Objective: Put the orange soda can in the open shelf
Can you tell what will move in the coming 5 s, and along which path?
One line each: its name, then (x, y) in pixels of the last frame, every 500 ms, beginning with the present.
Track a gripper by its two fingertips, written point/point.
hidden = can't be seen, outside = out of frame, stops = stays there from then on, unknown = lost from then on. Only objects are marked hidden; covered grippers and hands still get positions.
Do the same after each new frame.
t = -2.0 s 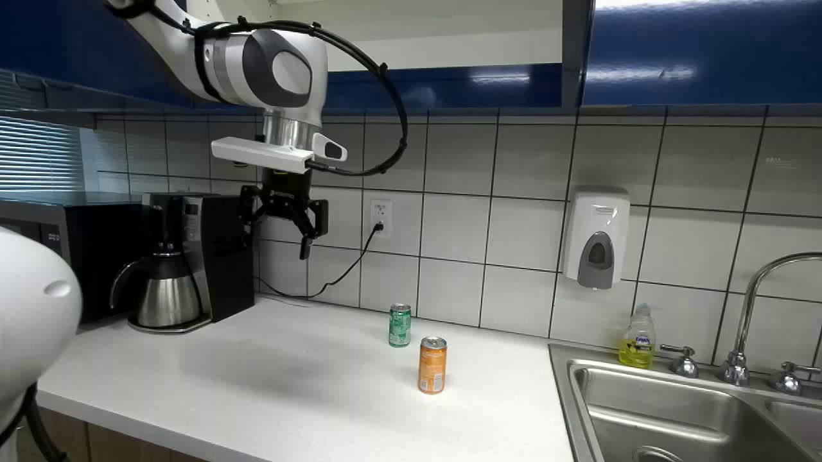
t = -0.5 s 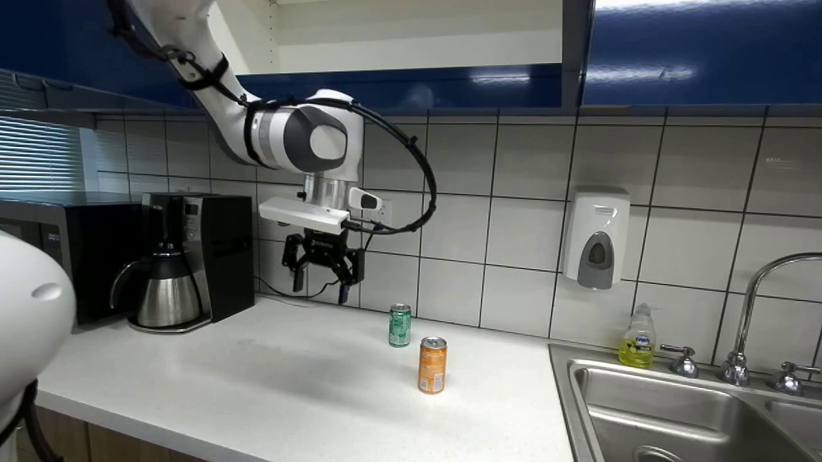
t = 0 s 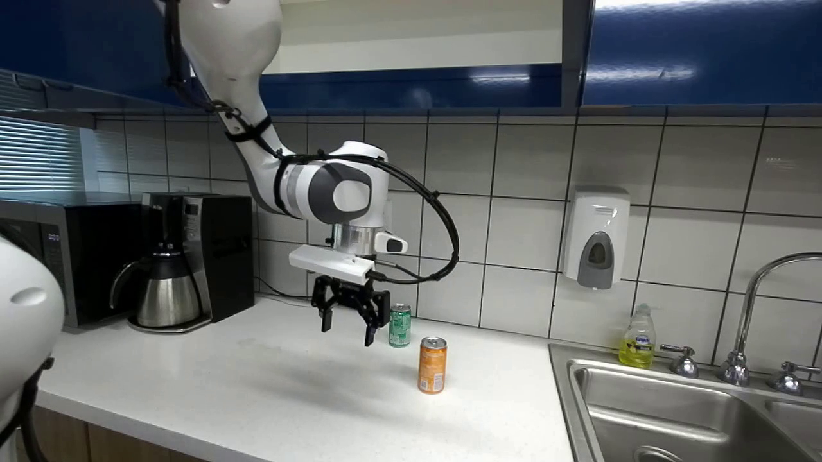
gripper: (368, 344)/(328, 332) (390, 365)/(350, 352) (412, 379)/(372, 365) (437, 379)/(396, 365) (443, 375)/(404, 365) (444, 370)/(406, 361) (447, 370)/(409, 362) (448, 369)/(410, 361) (449, 368)/(412, 360) (448, 366)/(413, 359) (444, 365)/(420, 360)

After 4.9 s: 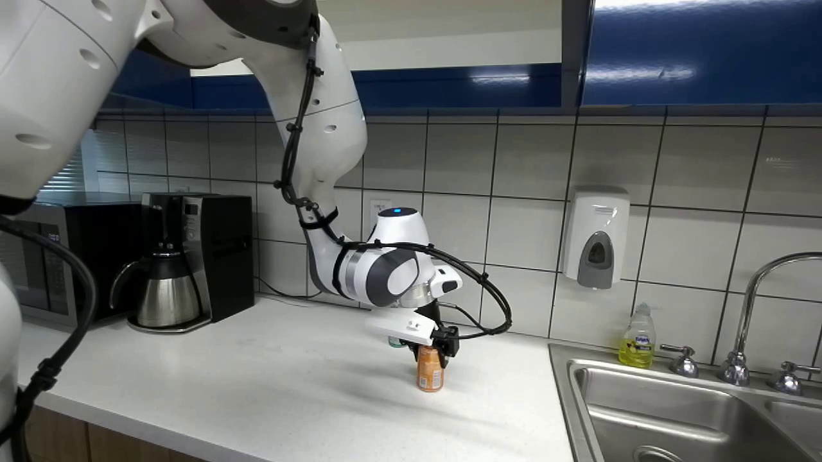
orange soda can: (430, 363) (423, 356) (413, 345) (390, 311) (365, 276) (337, 233) (321, 196) (311, 155) (304, 110) (309, 84) (314, 58)
gripper: (444, 365)/(420, 360) (442, 363)/(418, 358) (429, 348)/(405, 345) (409, 320)/(385, 319) (381, 278)/(356, 279) (352, 236)/(327, 237) (337, 199)/(312, 201) (329, 159)/(303, 162) (323, 113)/(297, 117) (323, 70)/(296, 75) (331, 49)/(306, 55)

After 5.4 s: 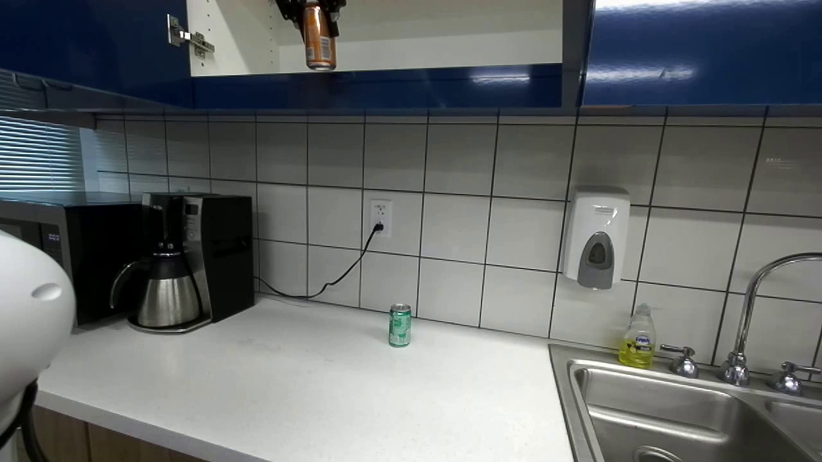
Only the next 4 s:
orange soda can: (319, 37) (329, 38) (339, 40) (349, 44) (355, 47) stops
gripper: (337, 37)/(312, 43) (343, 29)/(319, 35) (356, 40)/(332, 45) (365, 44)/(343, 49) (372, 50)/(350, 55) (378, 48)/(346, 55) (372, 37)/(338, 43) (356, 25)/(321, 32) (321, 42)/(281, 48)

